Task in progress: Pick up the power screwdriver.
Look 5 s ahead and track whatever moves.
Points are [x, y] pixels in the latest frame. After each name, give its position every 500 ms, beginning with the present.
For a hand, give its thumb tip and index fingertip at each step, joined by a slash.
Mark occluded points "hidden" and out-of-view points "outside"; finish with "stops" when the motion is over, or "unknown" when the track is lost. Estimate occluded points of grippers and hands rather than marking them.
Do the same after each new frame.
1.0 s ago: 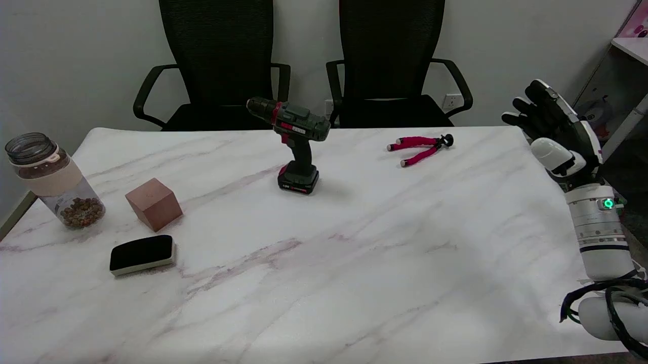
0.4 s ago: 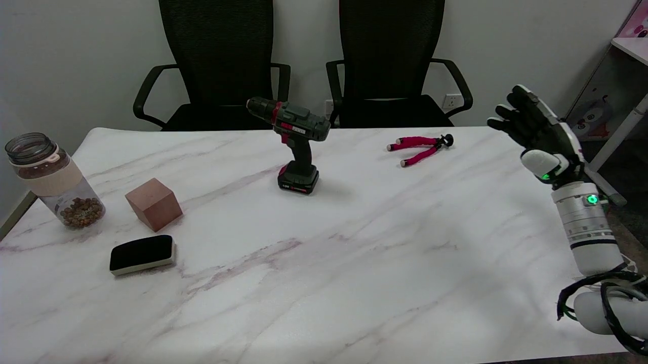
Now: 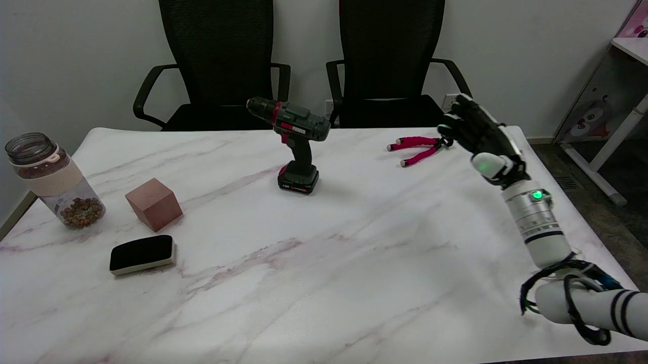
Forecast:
black and red power screwdriver: [294, 141] [294, 141] [294, 141] [294, 141] [293, 141] [292, 142] [292, 143] [299, 145] [305, 145] [308, 144] [309, 139]
five-fingered robot hand: [474, 160]/[459, 97] [403, 162]/[395, 106] [352, 161]/[347, 114] [316, 165]/[317, 121] [285, 167]/[290, 128] [274, 162]/[279, 134] [267, 157]/[272, 140] [281, 151]/[281, 141] [284, 149]/[288, 140] [284, 148]/[291, 138] [291, 138]/[291, 132]

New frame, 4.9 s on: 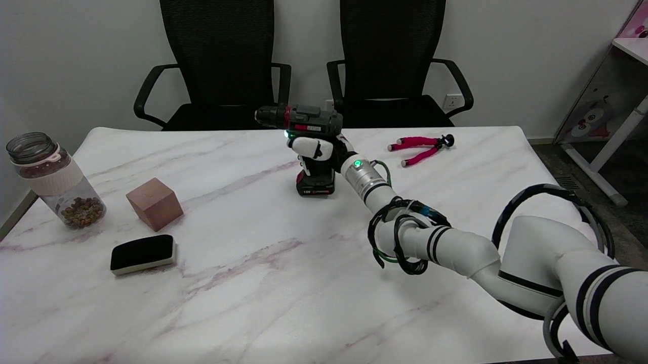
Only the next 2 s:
black and red power screwdriver: [308, 144] [312, 118] [316, 93] [326, 69] [332, 55]
five-fingered robot hand: [291, 144]/[291, 138] [291, 118]/[294, 111] [291, 92]/[298, 84] [299, 68]/[307, 59] [304, 54]/[313, 44]

